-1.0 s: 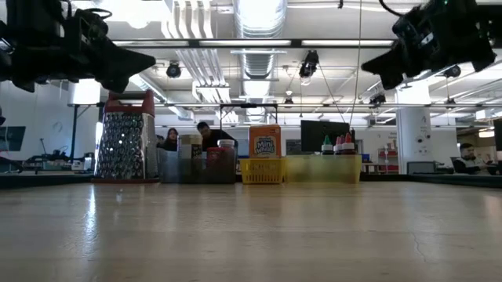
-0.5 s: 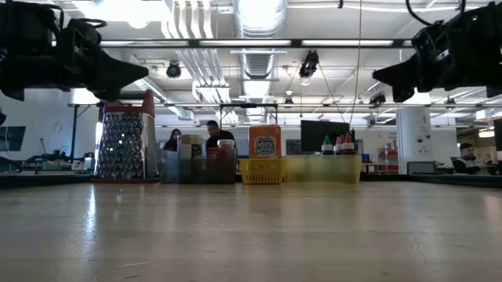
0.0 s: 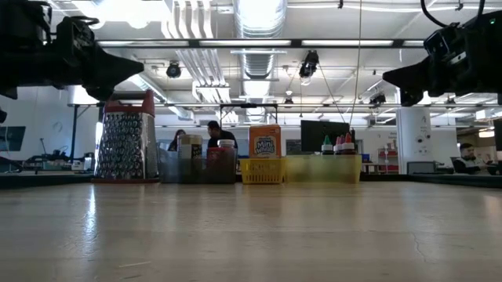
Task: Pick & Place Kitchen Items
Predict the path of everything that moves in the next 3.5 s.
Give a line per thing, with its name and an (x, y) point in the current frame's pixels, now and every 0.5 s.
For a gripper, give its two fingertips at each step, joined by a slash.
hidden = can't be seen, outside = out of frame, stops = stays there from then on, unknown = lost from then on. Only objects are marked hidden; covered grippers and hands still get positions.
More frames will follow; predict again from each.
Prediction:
robot's left gripper: (148, 83)/(148, 81) (148, 84)/(148, 82) (140, 102)/(140, 101) (137, 88)/(137, 87) (127, 77)/(125, 75) stops
robot's right gripper: (382, 76)/(382, 76) (382, 79)/(382, 79) (386, 81)/(386, 81) (405, 55)/(405, 55) (441, 34)/(441, 34) stops

